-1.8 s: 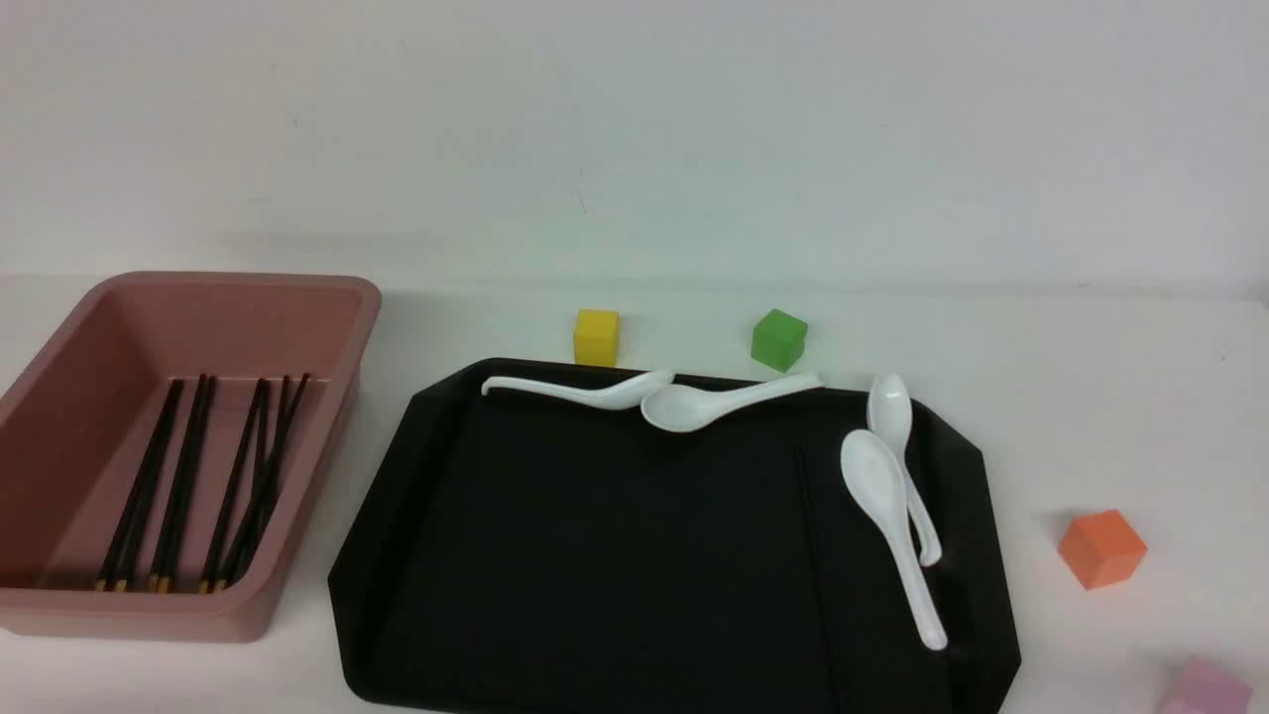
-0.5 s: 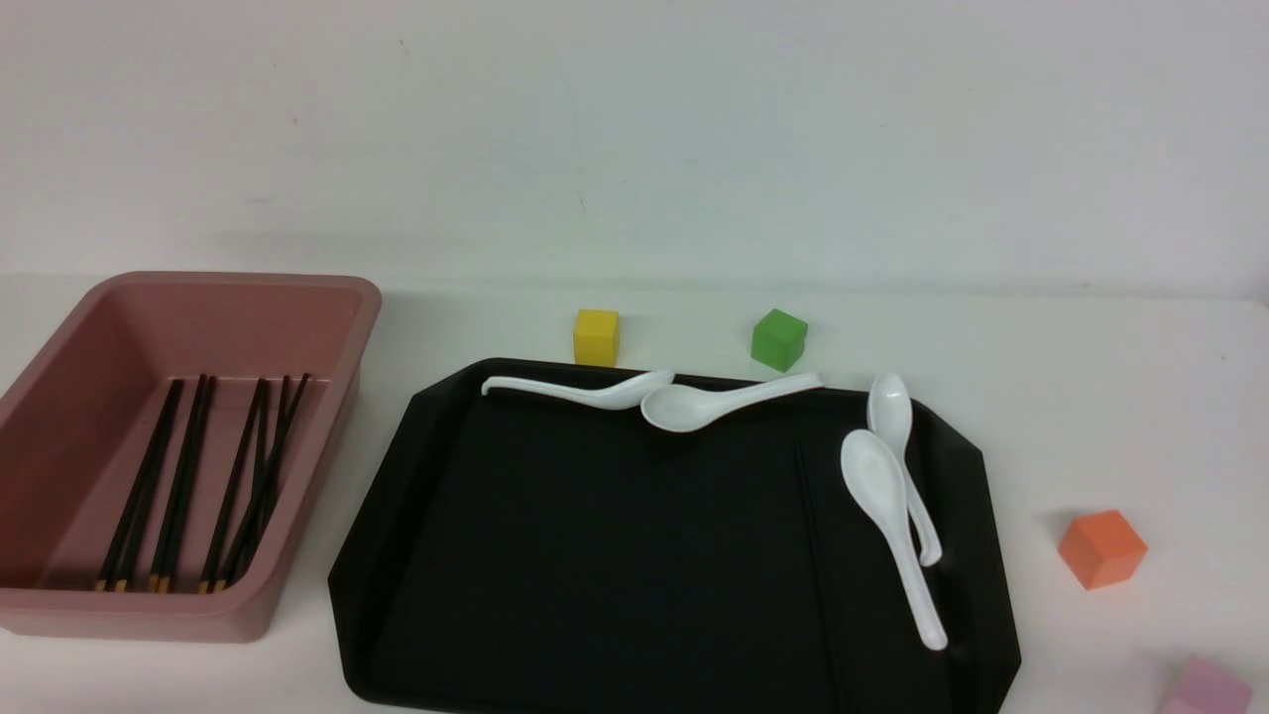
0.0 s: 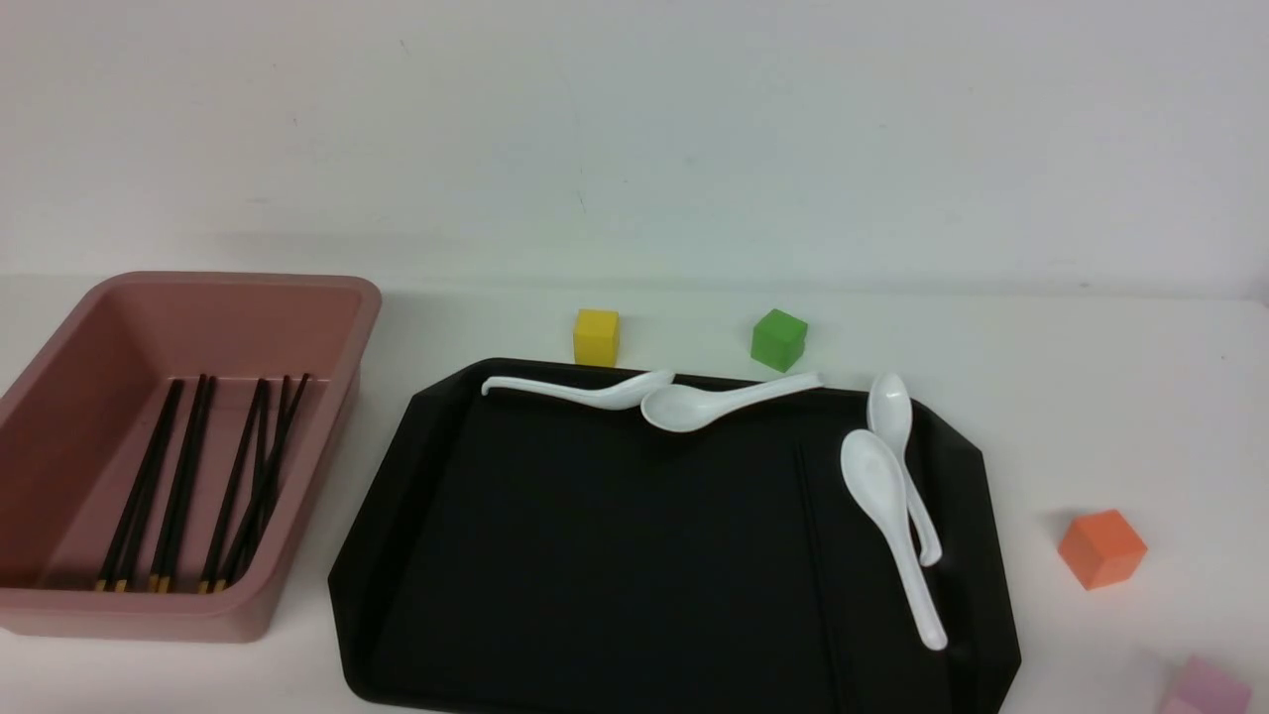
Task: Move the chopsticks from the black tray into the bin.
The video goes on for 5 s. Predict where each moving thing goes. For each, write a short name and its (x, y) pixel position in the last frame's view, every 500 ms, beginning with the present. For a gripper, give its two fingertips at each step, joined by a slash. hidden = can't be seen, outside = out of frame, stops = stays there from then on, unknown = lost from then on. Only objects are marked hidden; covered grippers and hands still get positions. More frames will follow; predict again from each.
black chopsticks: (817, 579) (817, 579) (817, 579) (817, 579) (817, 579) (817, 579) (810, 582) (813, 522) (557, 359) (188, 309) (188, 451)
robot's right gripper: outside outside outside (1009, 700)/(1010, 700) (906, 634)/(918, 632) (821, 653)/(880, 646) (837, 673)/(859, 670) (867, 633)/(888, 630) (635, 436)/(654, 435) (178, 438)/(198, 434) (193, 448)/(239, 433)

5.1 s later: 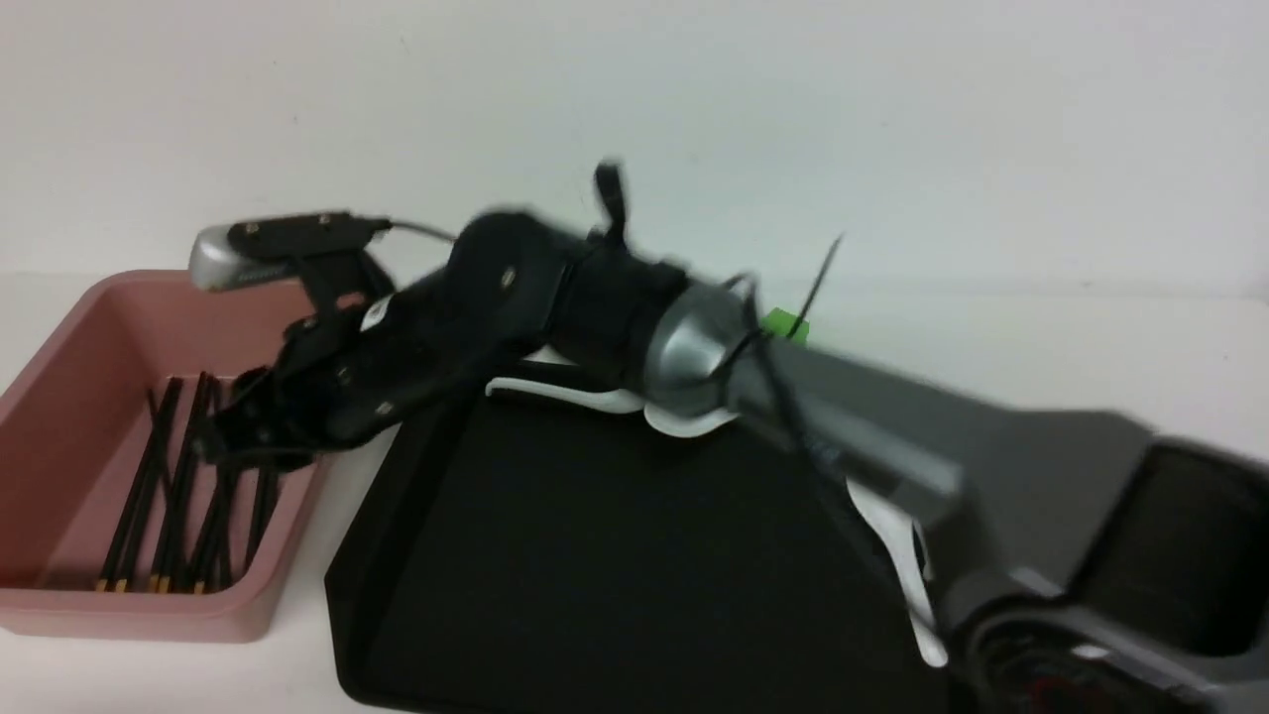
robot's right gripper: (227, 447)/(265, 433) (594, 74)/(594, 74) outside outside outside outside outside outside outside stops

